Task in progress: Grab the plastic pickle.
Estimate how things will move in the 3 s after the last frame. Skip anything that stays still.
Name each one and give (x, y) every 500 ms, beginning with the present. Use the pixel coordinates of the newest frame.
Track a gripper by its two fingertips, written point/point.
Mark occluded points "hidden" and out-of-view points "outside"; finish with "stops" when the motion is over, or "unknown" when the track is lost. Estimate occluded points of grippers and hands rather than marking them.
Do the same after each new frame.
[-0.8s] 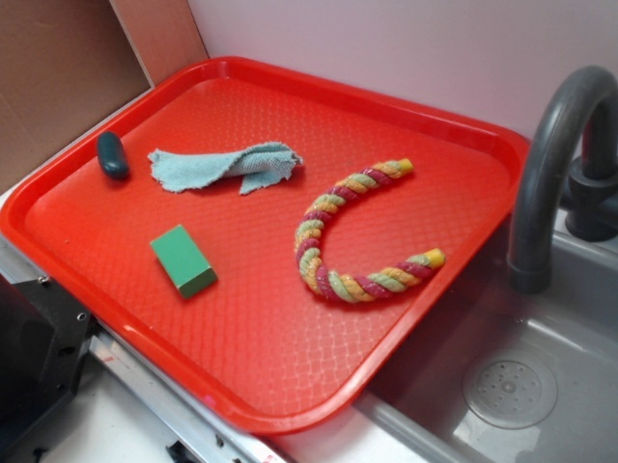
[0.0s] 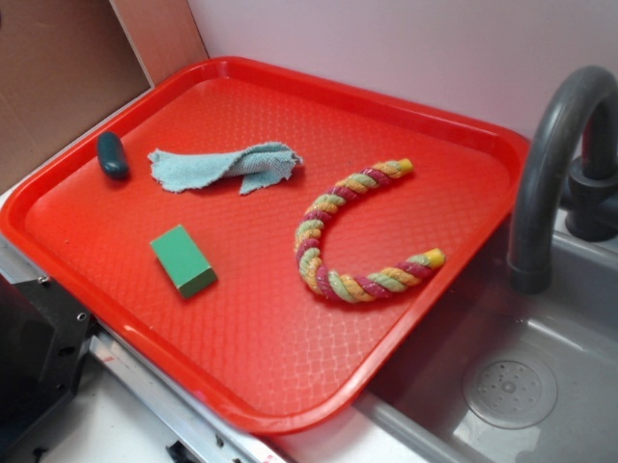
dark green plastic pickle: (112, 155) (112, 155) (112, 155) (117, 152) (125, 145) (134, 143) (134, 117)
robot's right gripper: outside outside/(55, 53) (51, 123)/(113, 89) (90, 151)/(147, 118) (110, 164)/(165, 138) (131, 150)/(165, 134) (133, 130)/(168, 113)

